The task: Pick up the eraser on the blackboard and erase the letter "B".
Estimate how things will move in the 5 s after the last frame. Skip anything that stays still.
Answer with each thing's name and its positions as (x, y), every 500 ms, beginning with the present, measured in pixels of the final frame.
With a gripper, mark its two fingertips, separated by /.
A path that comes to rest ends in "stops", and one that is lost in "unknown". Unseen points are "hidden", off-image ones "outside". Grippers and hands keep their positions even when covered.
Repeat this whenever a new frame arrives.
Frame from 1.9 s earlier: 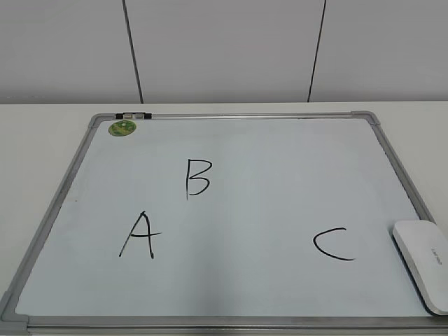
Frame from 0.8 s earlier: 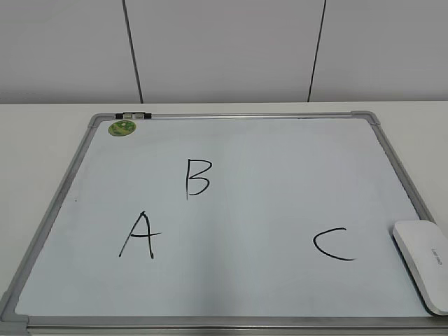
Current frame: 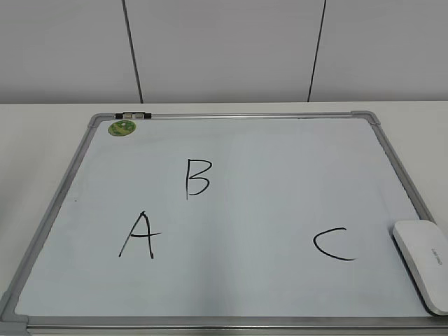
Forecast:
robot's left gripper: outside outside (4, 175)/(38, 175) (29, 182)/(58, 181) (39, 166)/(62, 165) (47, 182)/(70, 181) (55, 184)/(71, 183) (56, 184)/(69, 183) (57, 181)/(70, 180) (64, 188)/(66, 188) (66, 189)/(67, 188)

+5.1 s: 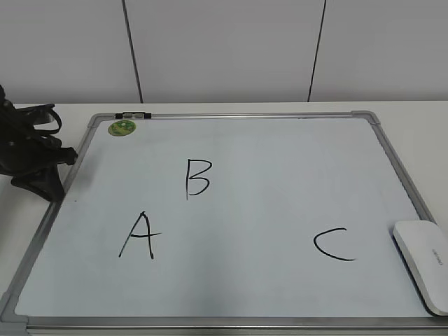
white board eraser: (430, 267) (430, 267) (430, 267) (430, 267) (430, 267) (430, 267) (430, 265) (431, 258) (423, 228) (369, 178) (262, 161)
robot's right gripper: outside outside outside (434, 276)/outside (418, 271)/outside (414, 276)/outside (415, 276)/outside (415, 269)/outside (409, 248)/(446, 246) (349, 175)/(384, 171) (243, 169)/(272, 155)

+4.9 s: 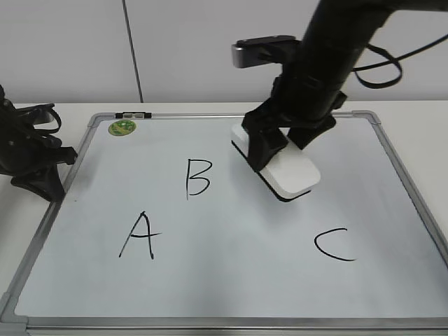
white board eraser: (275, 161) (221, 159) (210, 170) (205, 182) (189, 191) (182, 193) (197, 180) (223, 161) (236, 156) (202, 174) (193, 175)
robot's right gripper: (260, 166)/(290, 153) (204, 160)/(231, 147) (188, 173)/(214, 160) (189, 187)/(215, 174) (164, 206)/(188, 185) (165, 205)/(189, 184) (180, 180)/(205, 163) (209, 162)/(233, 147) (221, 161)/(245, 147) (186, 183)/(209, 165) (169, 192)/(193, 173)

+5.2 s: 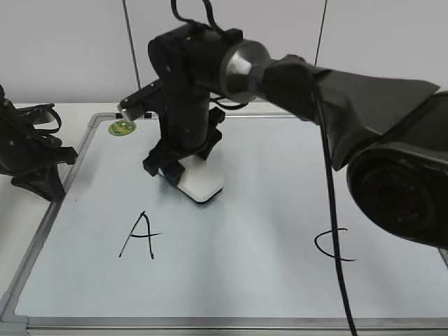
white board eraser: (191, 175) (213, 102) (328, 106) (383, 155) (415, 185) (409, 188) (407, 193) stops
robot's left gripper: (67, 189)/(67, 189) (67, 189)/(67, 189) (67, 189)/(67, 189) (67, 189)/(67, 189) (67, 189)/(67, 189) (67, 189)/(67, 189) (67, 189)/(67, 189) (67, 189)/(67, 189) (66, 187)/(68, 187) (48, 130)/(74, 128) (13, 47)/(44, 41)
robot's right gripper: (173, 183)/(196, 162) (192, 105)/(219, 85) (308, 109)/(337, 92) (400, 157)/(436, 151) (395, 180)/(431, 180) (389, 184)/(425, 184) (388, 194)/(424, 193) (384, 191)/(424, 190) (391, 160)/(431, 158) (411, 134)/outside outside

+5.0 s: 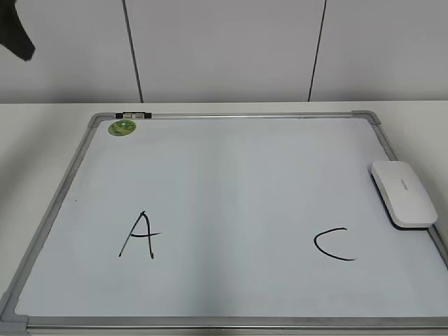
robot's left gripper: (13, 47)/(44, 41) outside outside stops

